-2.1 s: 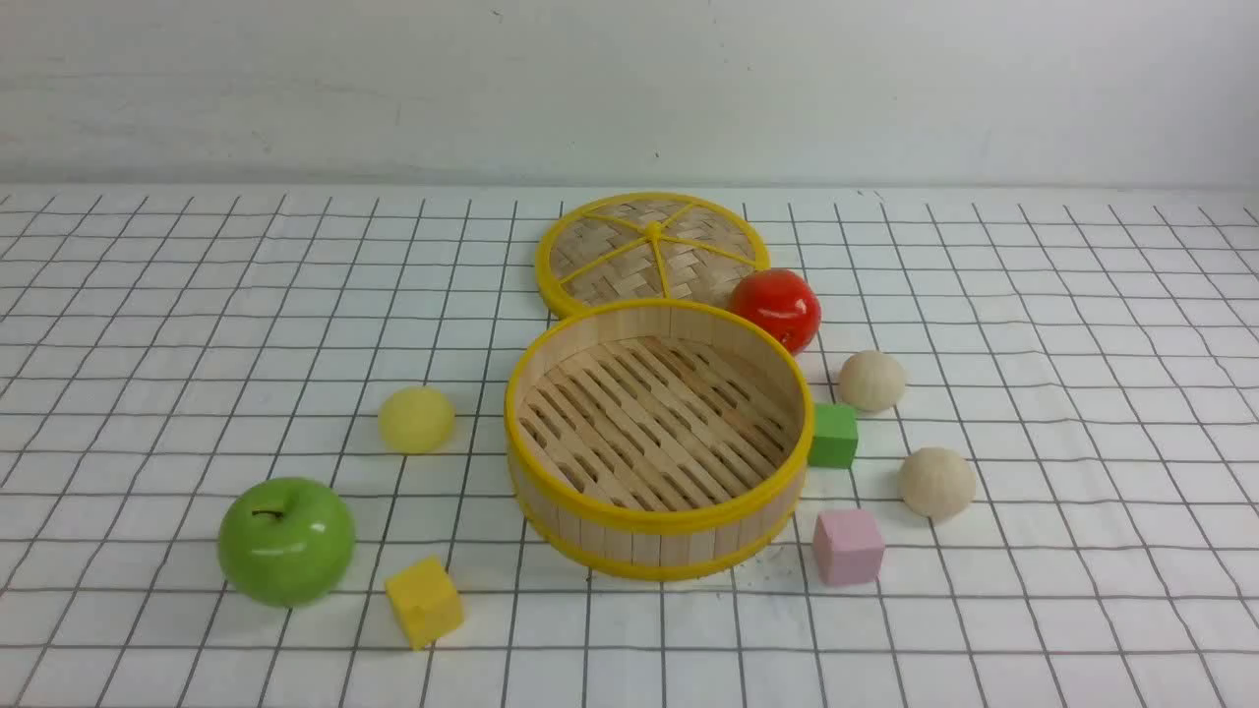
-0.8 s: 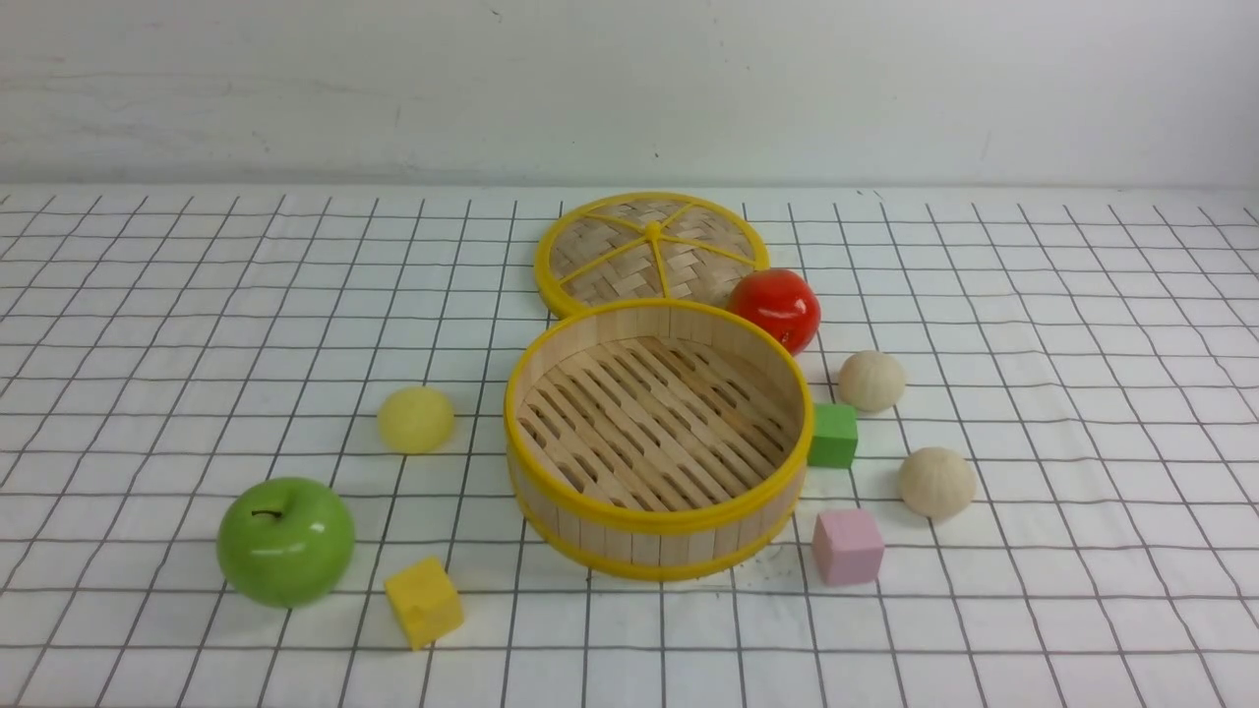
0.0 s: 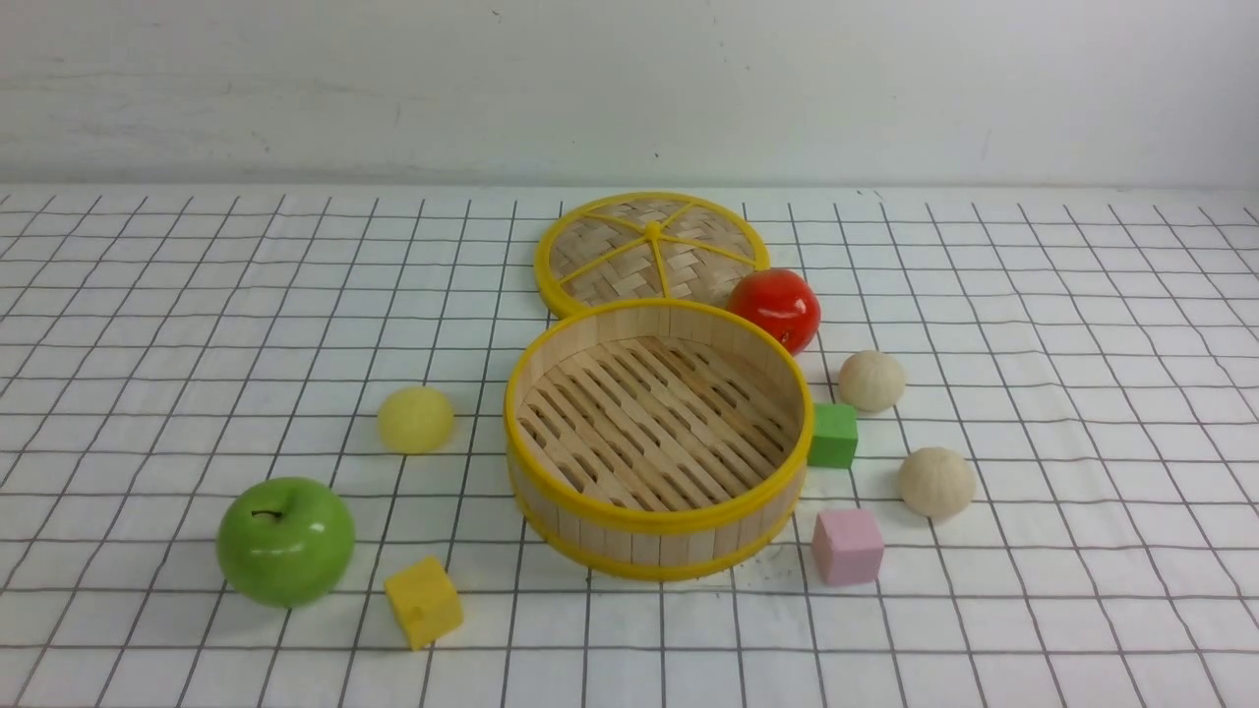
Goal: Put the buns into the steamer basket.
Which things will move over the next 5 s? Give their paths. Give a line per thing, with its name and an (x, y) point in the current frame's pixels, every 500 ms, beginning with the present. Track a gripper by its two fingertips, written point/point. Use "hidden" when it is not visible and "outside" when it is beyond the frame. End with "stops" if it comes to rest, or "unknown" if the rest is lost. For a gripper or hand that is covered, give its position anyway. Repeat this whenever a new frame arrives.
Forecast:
yellow bun: (417, 419) (417, 419) (417, 419) (417, 419) (417, 419) (419, 425) (427, 330) (596, 395) (604, 403) stops
robot's left gripper: outside outside/(44, 318) (249, 349)/(290, 340) (409, 385)/(443, 388) (390, 359)/(425, 362) (406, 408)/(436, 410) (434, 306)/(434, 306) (599, 366)/(599, 366) (551, 347)/(613, 353) outside outside

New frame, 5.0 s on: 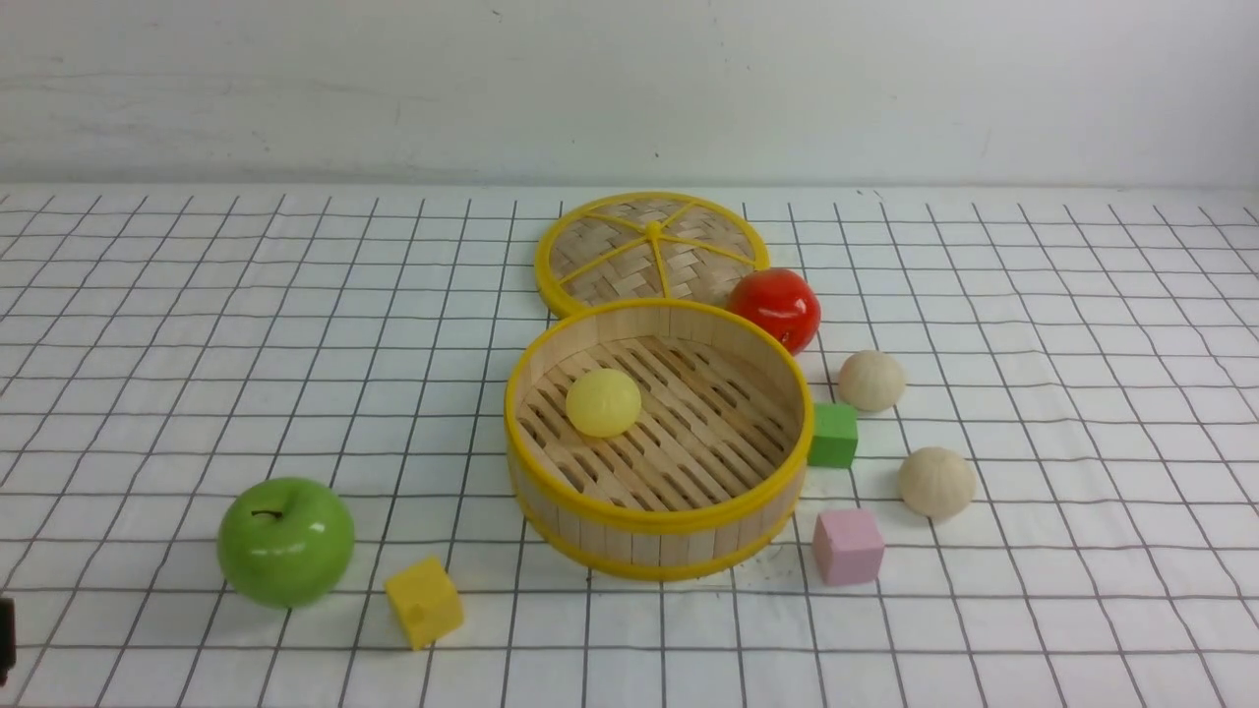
robot's right gripper: outside outside outside outside outside outside outside outside outside (977, 422)/(1017, 416) (918, 457)/(959, 454)

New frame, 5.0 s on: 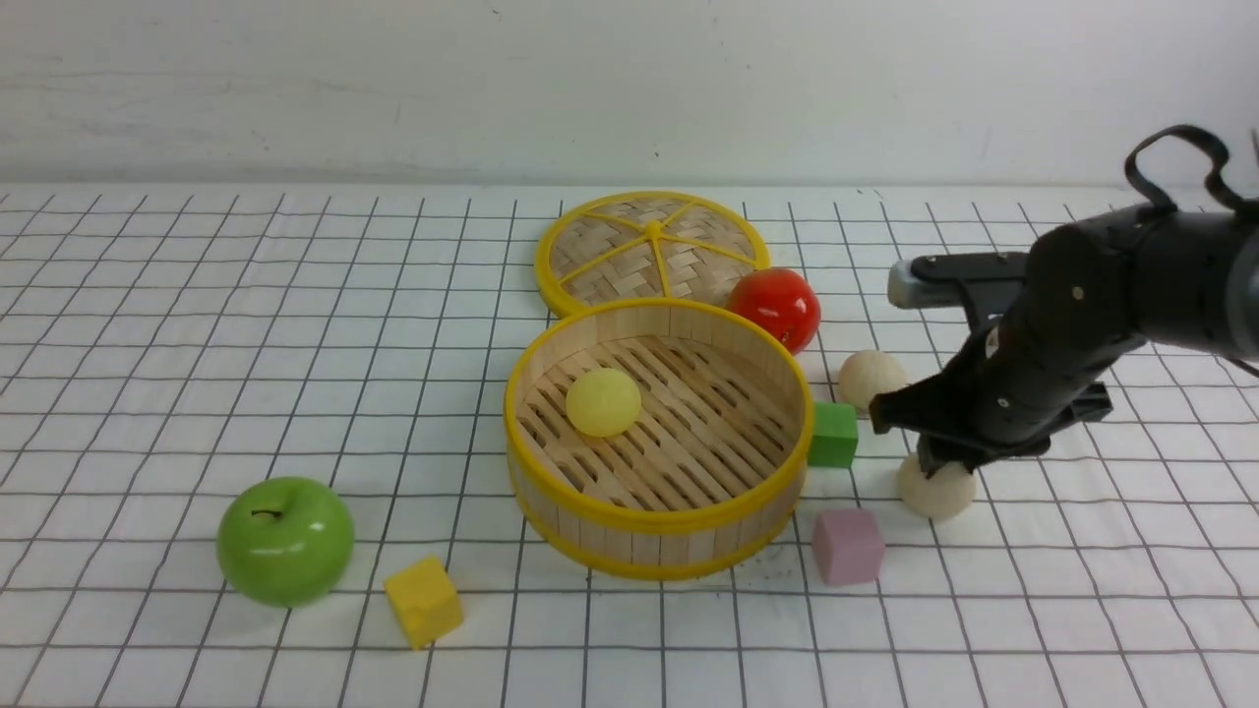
white bun: (936, 482) (938, 419) (807, 355) (700, 454) stops
white bun: (871, 380) (871, 380) (871, 380) (871, 380) (871, 380) (871, 380) (873, 380) (820, 349) (714, 337) (679, 389) (679, 389)
robot's right gripper: (918, 457)/(959, 454) (935, 452)/(939, 452) (771, 335)/(774, 334) (682, 437)/(707, 432) (777, 297)/(845, 288) (875, 336)/(930, 333) (870, 362)/(905, 362) (870, 298)/(871, 298) (684, 347)/(687, 347) (663, 341)/(710, 336) (944, 219)/(986, 212)

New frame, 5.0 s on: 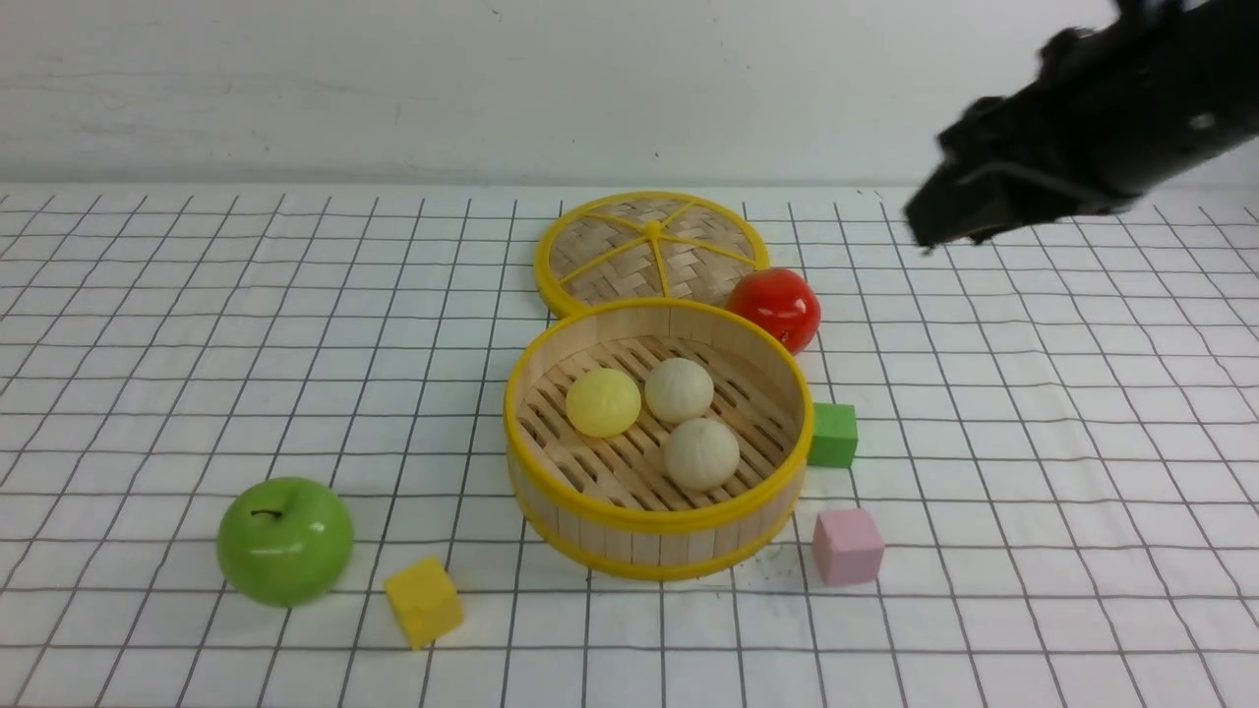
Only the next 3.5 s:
robot's right gripper: (909, 222)/(956, 216) outside outside outside outside outside stops

